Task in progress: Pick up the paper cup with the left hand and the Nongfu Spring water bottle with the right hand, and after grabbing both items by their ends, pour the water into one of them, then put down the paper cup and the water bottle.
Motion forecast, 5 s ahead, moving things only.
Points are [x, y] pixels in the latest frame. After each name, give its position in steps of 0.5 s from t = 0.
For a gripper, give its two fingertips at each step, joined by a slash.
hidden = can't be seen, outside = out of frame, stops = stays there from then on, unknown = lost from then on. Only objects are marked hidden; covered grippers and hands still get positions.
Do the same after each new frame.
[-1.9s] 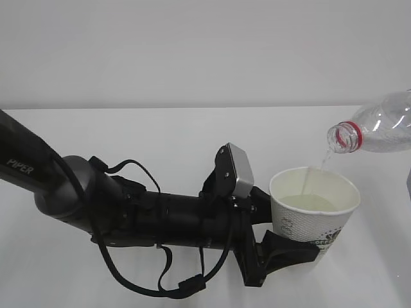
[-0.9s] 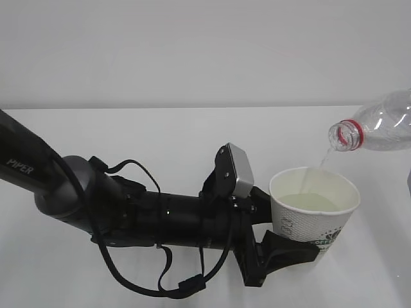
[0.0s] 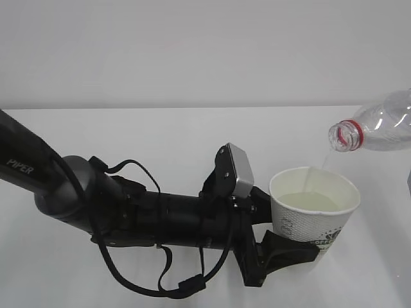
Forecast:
white paper cup: [312, 215] [312, 215] [312, 215] [311, 212] [310, 209] [310, 209] [310, 209] [309, 208] [309, 208] [309, 207] [307, 204]
clear plastic water bottle: [389, 123] [389, 123] [389, 123] [389, 121] [390, 119] [392, 108] [396, 96] [399, 89] hidden [409, 140] [406, 140]
robot's left gripper: [298, 219]/[313, 249] [298, 219]/[313, 249] [298, 219]/[313, 249] [296, 213]/[313, 241] [296, 213]/[313, 241] [296, 212]/[313, 241] [296, 212]/[313, 241] [296, 212]/[312, 240] [296, 212]/[312, 240] [296, 212]/[312, 240] [294, 208]/[312, 235]

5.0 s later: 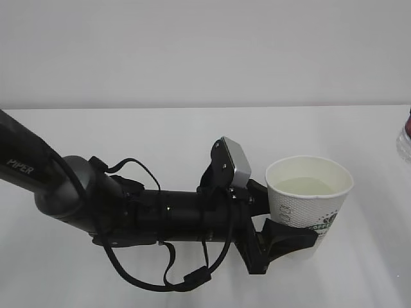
clear plastic water bottle: [406, 140] [402, 141] [398, 141] [394, 137] [391, 136] [389, 133] [383, 126] [378, 131] [377, 133] [379, 129] [378, 129]
robot's left gripper: [294, 208]/[312, 235] [294, 208]/[311, 235] [293, 206]/[311, 232] [292, 204]/[310, 229] stops
robot's right gripper: outside [404, 124]/outside [388, 139]/outside [373, 143]/[402, 141] [366, 151]/[394, 150] [361, 149]/[388, 148] [354, 143]/[380, 141] [350, 150]/[377, 149] [350, 152]/[376, 150] [350, 145]/[377, 144] [349, 146]/[375, 145]

